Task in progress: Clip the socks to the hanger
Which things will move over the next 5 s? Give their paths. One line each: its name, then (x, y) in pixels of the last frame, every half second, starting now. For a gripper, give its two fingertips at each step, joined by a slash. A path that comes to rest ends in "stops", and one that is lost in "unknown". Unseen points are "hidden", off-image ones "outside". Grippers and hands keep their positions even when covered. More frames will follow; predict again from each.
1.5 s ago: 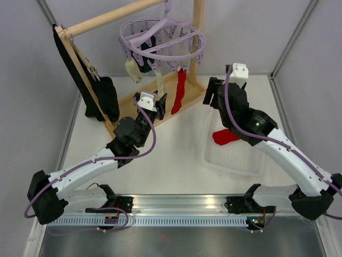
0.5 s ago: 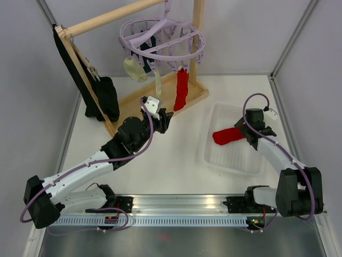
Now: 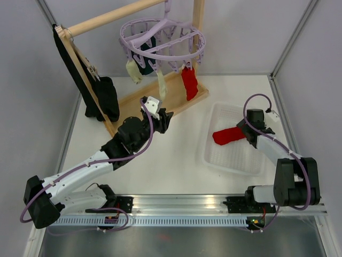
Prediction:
red sock: (230, 135) (230, 135) (230, 134) (235, 113) (222, 97) (198, 110) (194, 119) (192, 120) (190, 120) (187, 121) (185, 122)
red sock: (189, 83) (187, 86) (184, 88) (188, 84) stops
robot's left gripper: (166, 109)/(173, 112) (167, 109)/(173, 112) (167, 109)/(174, 113) (172, 109)/(179, 113) (181, 85)/(190, 91) (180, 84)/(186, 87) (183, 105)/(187, 106) (180, 108)/(183, 108) (177, 112)/(180, 110) stops
robot's right gripper: (243, 126)/(252, 136) (243, 130)/(248, 135) (246, 133)/(246, 133) (244, 114)/(244, 114) (233, 86)/(233, 86) (210, 103)/(210, 103) (202, 110)/(202, 110) (201, 110)/(201, 110) (198, 111)/(198, 111) (193, 113)/(193, 113) (191, 111)/(191, 111)

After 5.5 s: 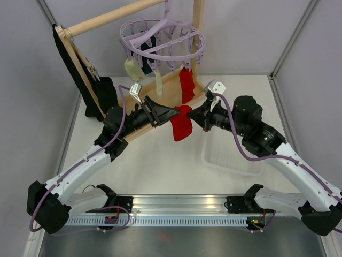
red sock: (182, 123) (180, 125) (171, 125) (166, 127) (167, 127) (168, 126) (169, 126) (172, 129) (175, 132) (175, 135) (175, 137)
robot's left gripper: (178, 112)/(179, 110) (179, 111)/(179, 111) (172, 115)/(172, 115) (166, 121)/(166, 121) (164, 118)/(164, 118) (163, 119)/(163, 119) (164, 119)/(164, 119) (160, 114)/(164, 124) (159, 111)/(165, 120) (166, 112)/(170, 121) (165, 112)/(169, 122)
robot's right gripper: (187, 113)/(187, 113) (186, 116)/(186, 116) (187, 122)/(196, 113) (178, 115)/(189, 108) (171, 115)/(180, 107) (168, 116)/(174, 106) (167, 114)/(169, 111) (176, 112)/(176, 112) (178, 118)/(178, 118) (178, 121)/(178, 121) (177, 122)/(177, 122)

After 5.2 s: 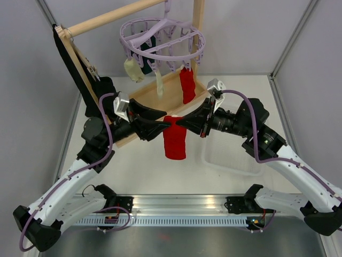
red sock: (175, 137) (174, 134) (167, 129) (158, 134) (154, 138) (153, 139) (152, 140) (151, 141) (154, 128) (165, 109) (163, 93)
red sock: (187, 85) (187, 85) (187, 85) (187, 85) (187, 85) (187, 85) (188, 84) (166, 91) (153, 86) (155, 93) (152, 87)
robot's left gripper: (167, 112)/(171, 122) (171, 115)/(173, 122) (166, 116)/(166, 116) (155, 121)/(155, 121) (154, 125)/(154, 125) (153, 126)/(153, 126) (153, 128)/(153, 128) (151, 128)/(151, 128) (154, 112)/(154, 112) (166, 87)/(166, 87) (162, 76)/(162, 76)
robot's right gripper: (176, 121)/(176, 121) (175, 119)/(175, 119) (177, 105)/(187, 98) (205, 70)/(219, 70) (203, 62)/(215, 60) (193, 61)/(202, 59) (194, 56)/(199, 55) (170, 67)/(174, 65) (151, 70)/(156, 67) (152, 72)/(159, 68) (175, 66)/(186, 62)

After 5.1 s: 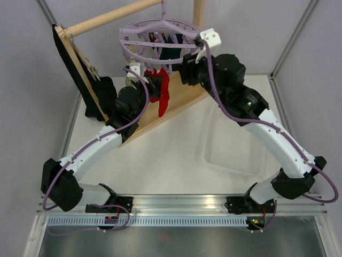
red sock: (163, 92) (163, 91) (162, 91) (162, 91) (161, 92) (161, 92) (161, 93) (162, 93) (164, 94) (172, 100) (174, 103)
robot's left gripper: (162, 76)/(162, 76) (160, 75)/(160, 75) (161, 75)/(161, 75) (161, 75)/(161, 75) (161, 75)/(161, 75) (160, 77)/(160, 77) (159, 77)/(159, 77) (158, 75)/(158, 75) (165, 81)/(165, 81) (175, 86)/(175, 86) (176, 89)/(176, 89)
robot's right gripper: (178, 64)/(189, 60) (187, 68)/(197, 65) (187, 73)/(197, 70) (181, 69)/(193, 65) (179, 70)/(191, 68) (175, 59)/(189, 57) (178, 60)/(185, 59) (182, 62)/(188, 61) (181, 64)/(186, 63) (176, 65)/(180, 64) (174, 65)/(179, 64)

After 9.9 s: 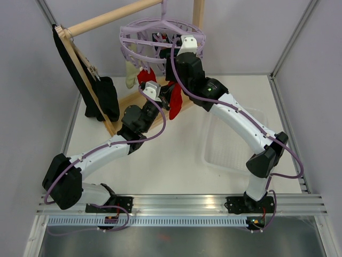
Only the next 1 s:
red sock: (175, 100) (179, 91) (178, 91)
robot's left gripper: (174, 83)/(174, 83) (174, 83)/(176, 85) (161, 90)/(171, 94)
robot's right gripper: (168, 67)/(181, 66) (169, 71)/(188, 70) (188, 87)/(209, 87)

